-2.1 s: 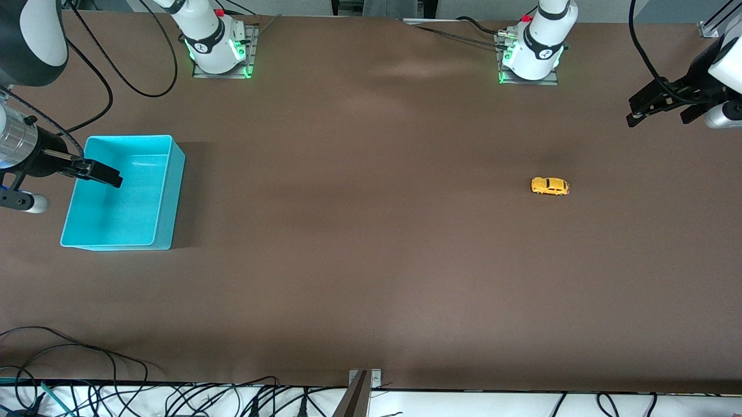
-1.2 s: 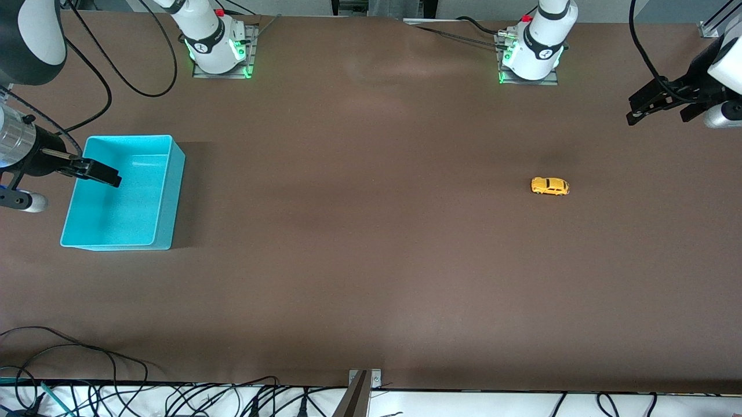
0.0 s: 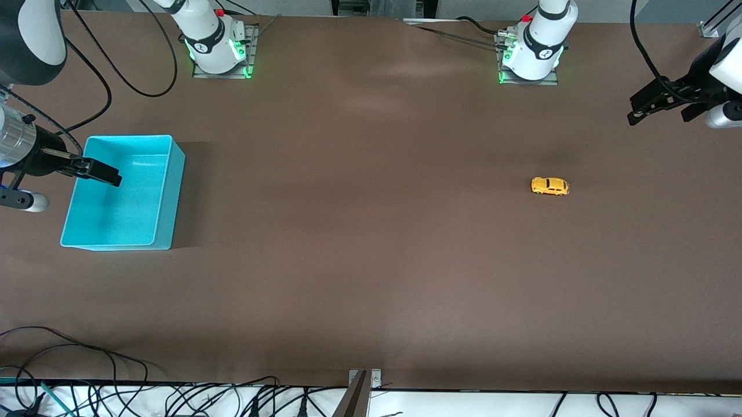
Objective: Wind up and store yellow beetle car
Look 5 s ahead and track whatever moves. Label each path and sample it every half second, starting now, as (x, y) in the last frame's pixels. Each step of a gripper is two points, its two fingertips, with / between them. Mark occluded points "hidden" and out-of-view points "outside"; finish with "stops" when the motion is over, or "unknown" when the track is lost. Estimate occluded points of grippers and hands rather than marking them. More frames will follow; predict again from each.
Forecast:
robot's left gripper: (632, 119)/(681, 116) (632, 119)/(681, 116) (632, 119)/(681, 116) (632, 119)/(681, 116) (632, 118)/(681, 115) (632, 118)/(681, 115) (633, 118)/(681, 115) (633, 118)/(682, 115) (637, 120)/(685, 116) (639, 129)/(686, 124) (624, 140)/(666, 134)

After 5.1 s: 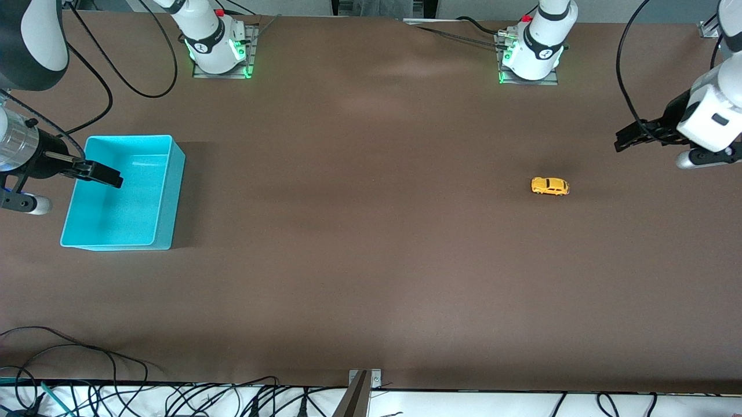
robot's left gripper: (618, 146)/(659, 140) (591, 158)/(627, 153) (574, 170)/(607, 165) (564, 169)/(597, 167) (562, 162)/(592, 177) (562, 154)/(581, 179) (562, 160)/(567, 189) (555, 168)/(560, 196) (551, 172)/(555, 198) (555, 184)/(555, 196) (555, 185)/(555, 196)

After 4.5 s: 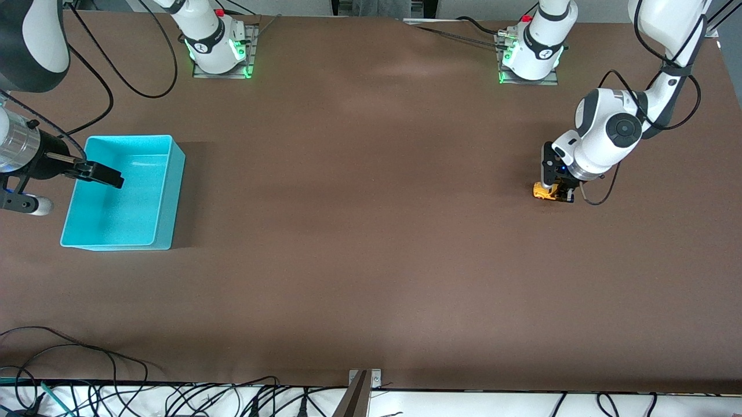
yellow beetle toy car: (552, 191) (552, 191) (548, 193) (563, 193) (578, 193) (592, 193) (593, 192) (567, 192) (459, 194) (335, 196) (226, 202)
robot's left gripper: (555, 185)/(555, 196) (554, 185)/(555, 196) (549, 186)/(551, 197) (554, 186)/(556, 198) (578, 186)/(580, 198) (596, 186)/(598, 197) (596, 185)/(598, 197) (594, 175)/(598, 203) (596, 177)/(600, 205) (611, 182)/(619, 211) (635, 173)/(647, 204)

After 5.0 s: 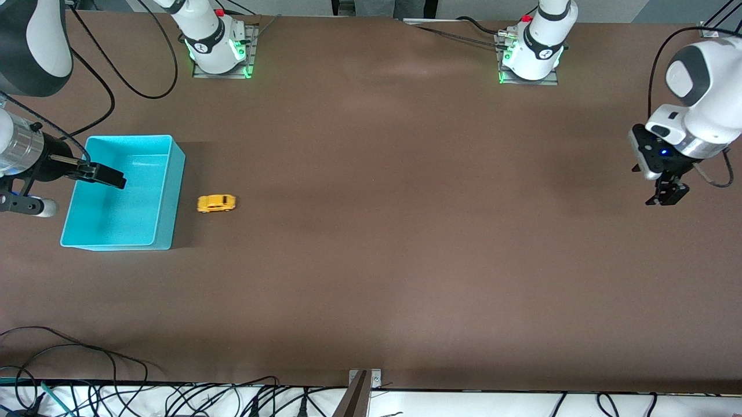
yellow beetle toy car: (217, 203) (201, 205) (201, 205) (201, 205) hidden hidden (201, 205) (201, 202) (205, 199) (193, 199) (138, 199)
robot's left gripper: (637, 172)/(650, 203) (660, 161)/(679, 194) (669, 141)/(700, 174) (679, 112)/(716, 144) (657, 97)/(702, 121) (643, 97)/(693, 109) (644, 104)/(695, 111) (633, 110)/(684, 117) (634, 112)/(685, 117) (627, 116)/(676, 122) (623, 116)/(670, 119)
robot's right gripper: (81, 179)/(122, 186) (112, 183)/(153, 183) (164, 196)/(197, 174) (192, 219)/(206, 186) (199, 226)/(200, 194) (201, 216)/(202, 187) (198, 212)/(199, 184) (199, 207)/(199, 194) (203, 207)/(203, 195) (190, 207)/(190, 193) (130, 207)/(133, 192)

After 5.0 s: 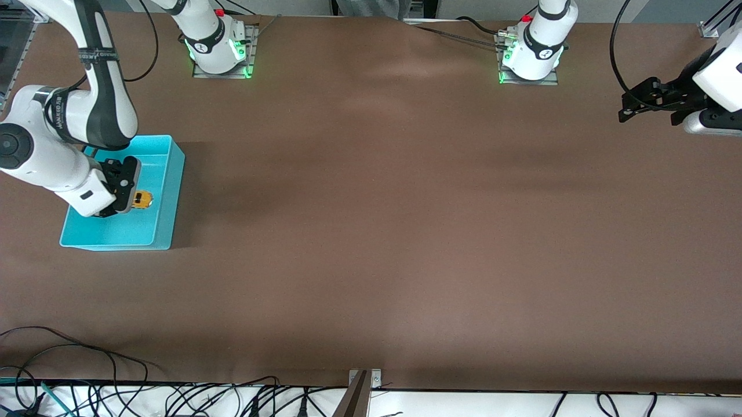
yellow beetle toy car: (133, 199) (132, 192) (135, 190) (137, 180) (134, 170) (132, 172) (131, 172) (134, 172) (134, 173) (133, 173) hidden
robot's right gripper: (127, 207)/(130, 192) (128, 199)/(132, 187) (128, 196)/(132, 184) (135, 188)/(139, 176) (130, 176)/(133, 164) (127, 179)/(132, 167) (127, 178)/(131, 166) (123, 183)/(130, 164) (104, 195)/(121, 167) (89, 197)/(125, 175) (105, 192)/(145, 187)

